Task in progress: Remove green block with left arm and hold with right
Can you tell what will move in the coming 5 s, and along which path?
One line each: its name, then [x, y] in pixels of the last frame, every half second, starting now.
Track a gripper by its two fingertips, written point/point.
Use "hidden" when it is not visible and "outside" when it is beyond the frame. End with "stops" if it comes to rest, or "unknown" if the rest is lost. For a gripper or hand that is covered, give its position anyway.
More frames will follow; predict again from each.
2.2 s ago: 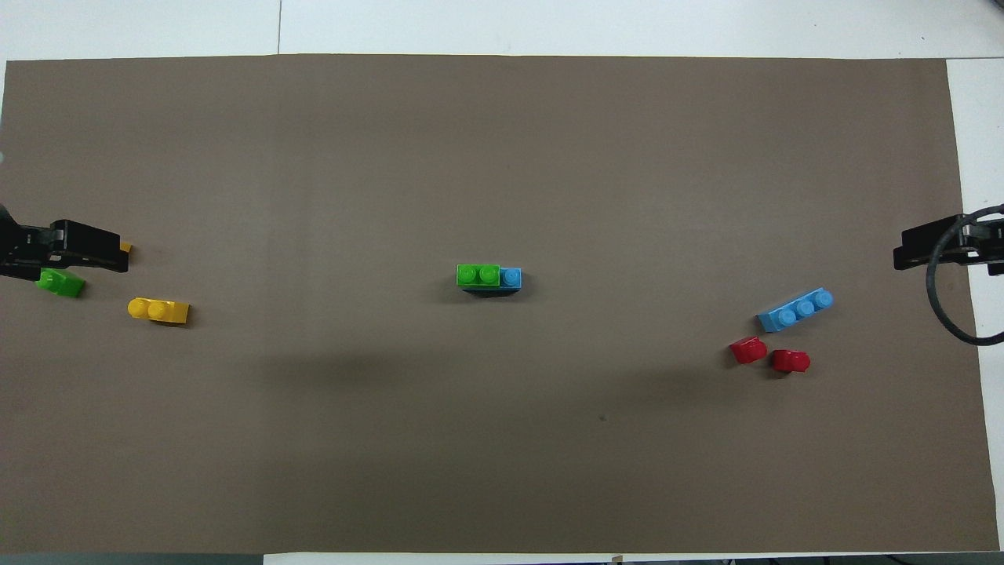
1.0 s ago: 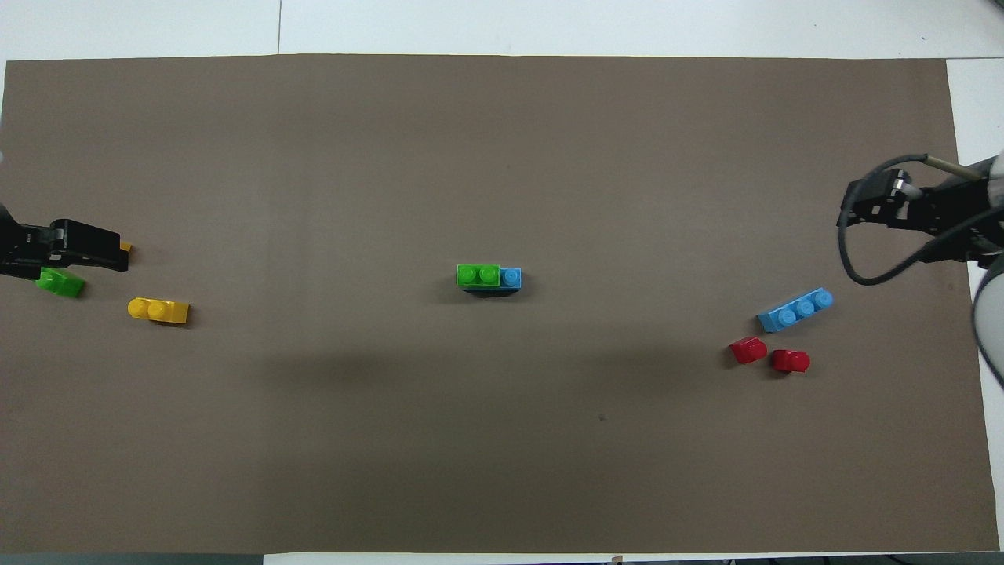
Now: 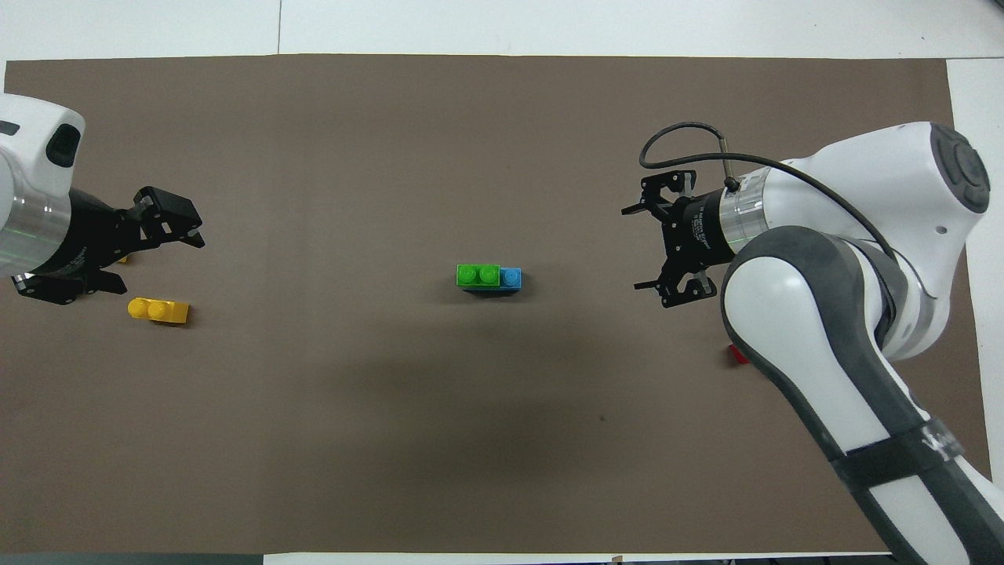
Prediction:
robot's left gripper: [192, 237]/[120, 280] [211, 225]/[153, 285] [286, 225]/[250, 294] [339, 234]/[326, 306] [404, 249]/[407, 315] [451, 261]/[462, 323] [467, 268]/[480, 326] [472, 265]/[484, 323] [468, 266]/[477, 325] [463, 258]/[471, 317] [470, 253]/[478, 311]
robot's right gripper: [640, 282]/[627, 215] [586, 293]/[578, 231] [539, 292]/[535, 235] [526, 296]/[524, 240] [517, 298]/[516, 244] [515, 285]/[515, 259] stops

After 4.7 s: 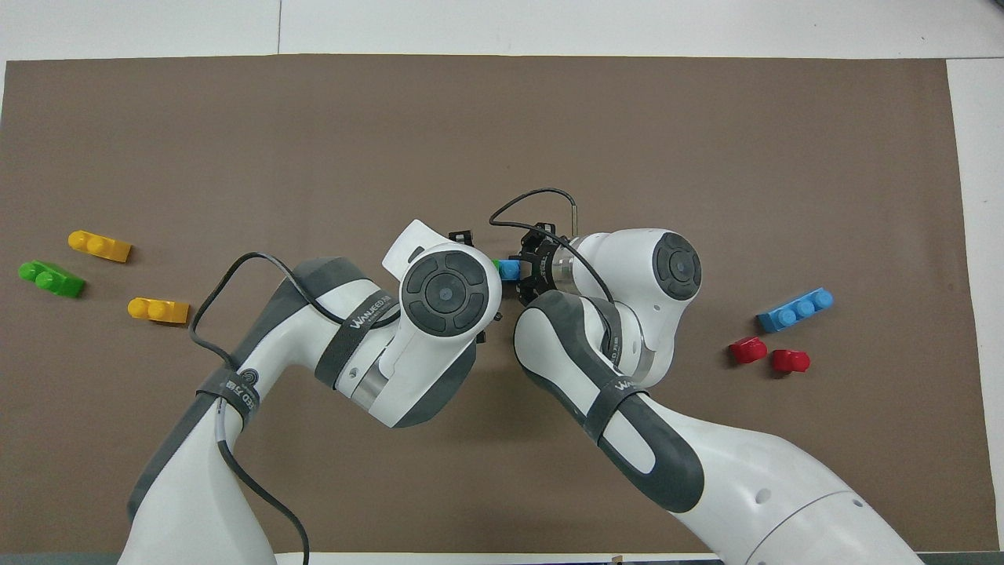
green block: [479, 268] hidden hidden hidden hidden [331, 234] [217, 216] [177, 212] [174, 205] [174, 200] [178, 196]
long blue block: [489, 272] [489, 272] [489, 272] [491, 271] [510, 257] [569, 246] [715, 250] [744, 261] [735, 260] stops
robot's left gripper: [466, 254]/[474, 313] [472, 257]/[479, 308] [473, 261]/[474, 279] [471, 260]/[473, 278] [440, 251]/[442, 270] [319, 217]/[319, 237] [199, 200]/[194, 219] [169, 199]/[162, 215] [165, 191]/[159, 207] [168, 184]/[162, 200] [168, 180]/[162, 196]
robot's right gripper: [514, 280]/[515, 260] [514, 280]/[515, 260] [514, 281]/[515, 261] [514, 281]/[514, 261] [517, 277]/[518, 258] [589, 247]/[589, 226] [746, 257]/[742, 236] [760, 265]/[756, 246] [757, 266]/[751, 239] [814, 260]/[791, 202] [860, 270]/[804, 217]

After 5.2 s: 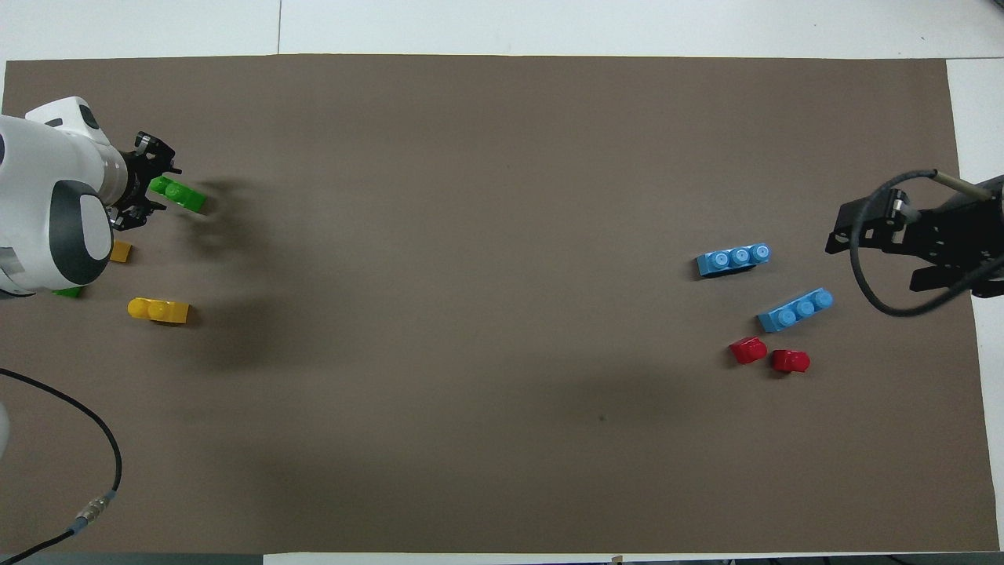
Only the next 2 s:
robot's left gripper: [171, 169]/[157, 201] [165, 153]/[141, 203] [133, 146]/[86, 194] [110, 165]/[43, 207] [94, 225]/[11, 249]
robot's right gripper: [911, 279]/[832, 245] [972, 259]/[878, 251] outside/[914, 246] outside/[935, 245] outside/[934, 247]

